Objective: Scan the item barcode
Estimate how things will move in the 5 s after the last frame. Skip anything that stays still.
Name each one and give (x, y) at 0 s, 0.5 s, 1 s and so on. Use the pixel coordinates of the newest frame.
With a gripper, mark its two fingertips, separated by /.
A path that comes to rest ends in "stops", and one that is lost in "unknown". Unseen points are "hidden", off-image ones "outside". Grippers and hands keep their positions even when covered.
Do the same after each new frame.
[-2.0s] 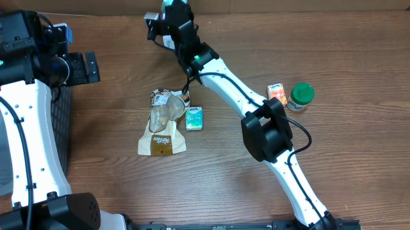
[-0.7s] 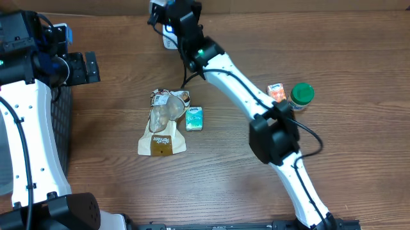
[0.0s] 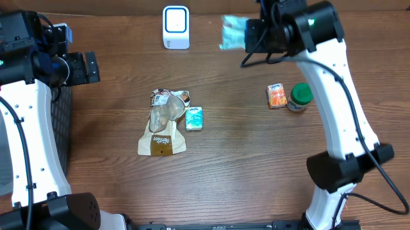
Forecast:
teal snack packet: (236, 33) (254, 84) (258, 88) (262, 93) (265, 96) hidden (265, 93) (265, 93) hidden hidden (265, 93)
small teal tissue pack: (194, 119) (194, 119) (194, 119) (194, 119) (194, 119) (194, 119) (194, 119) hidden hidden (195, 114) (207, 106)
robot's right gripper: (256, 45)/(256, 45) (266, 87)/(266, 87) (268, 87)/(286, 92) (262, 82)/(279, 87) (230, 85)/(242, 88) (191, 114)/(198, 114) (188, 127)/(189, 127) (202, 123)/(204, 123) (208, 106)/(217, 108) (202, 119)/(206, 120) (214, 120)/(214, 120)

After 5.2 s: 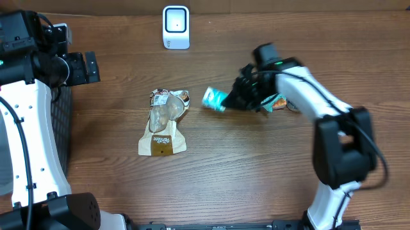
small teal tissue pack: (215, 100) (225, 79) (226, 81) (226, 64) (225, 33) (224, 3) hidden (177, 1) (169, 5) (170, 6) (169, 15)
robot's right gripper: (225, 104)/(225, 104) (233, 90)/(233, 90) (234, 91)/(234, 91) (242, 96)/(242, 96) (256, 52)/(256, 52) (239, 12)/(239, 12) (225, 0)/(225, 0) (201, 4)/(201, 3) (185, 15)/(185, 15) (185, 15)/(185, 15) (187, 21)/(187, 21)

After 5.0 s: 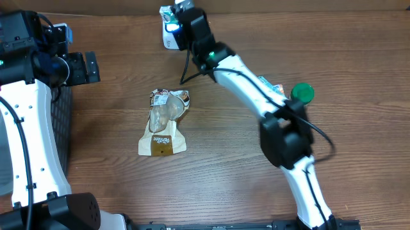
small teal tissue pack: (169, 15) (231, 57) (255, 83) (269, 105) (283, 127) (286, 132) stops
beige and brown pouch with clear window: (164, 123) (164, 123) (164, 123) (164, 123) (164, 123) (164, 123) (164, 123) (165, 122) (169, 121) (174, 119) (182, 112)
robot's right gripper: (187, 21)/(187, 21) (254, 62)/(255, 62) (274, 101)/(274, 101) (281, 105)/(301, 103) (263, 92)/(284, 93) (216, 91)/(234, 94) (180, 110)/(200, 111) (169, 122)/(186, 124) (166, 127)/(175, 128) (174, 126)/(174, 126) (185, 121)/(185, 121)

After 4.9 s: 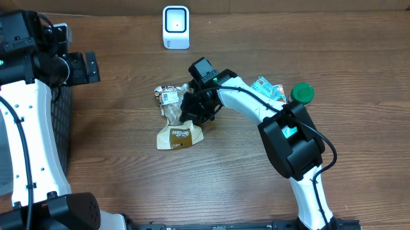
beige and brown pouch with clear window: (177, 118) (203, 92) (213, 83) (214, 85) (210, 55) (206, 25) (201, 11) (201, 13) (198, 14) hidden (239, 75)
robot's right gripper: (185, 121)/(185, 121) (205, 104)/(205, 104) (221, 87)/(221, 87) (221, 91)/(221, 91) (230, 37)/(230, 37) outside (206, 19)/(206, 19) (207, 18)/(207, 18) (203, 18)/(203, 18) (216, 10)/(216, 10) (244, 73)/(244, 73)

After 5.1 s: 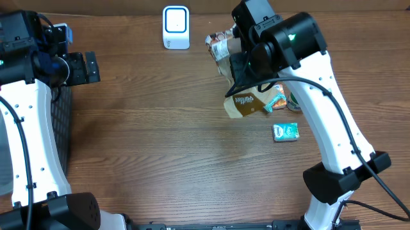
beige and brown pouch with clear window: (239, 75) (240, 113) (248, 124) (252, 128) stops
robot's right gripper: (244, 80)/(244, 80) (242, 112)/(242, 112) (258, 117)/(266, 117) (260, 104)/(276, 104) (280, 118)/(318, 117) (283, 120)/(323, 119) (281, 97)/(321, 91) (291, 95)/(330, 86) (279, 130)/(312, 120) (276, 137)/(307, 127) (276, 136)/(308, 126)

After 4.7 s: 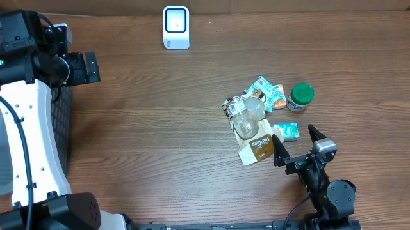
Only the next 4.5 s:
robot's left gripper: (62, 75)/(99, 69) (62, 75)/(99, 69) (62, 75)/(99, 69) (56, 73)/(95, 67) (57, 74)/(104, 73) (91, 97)/(133, 103) (109, 125)/(145, 131) (113, 130)/(148, 137) stops

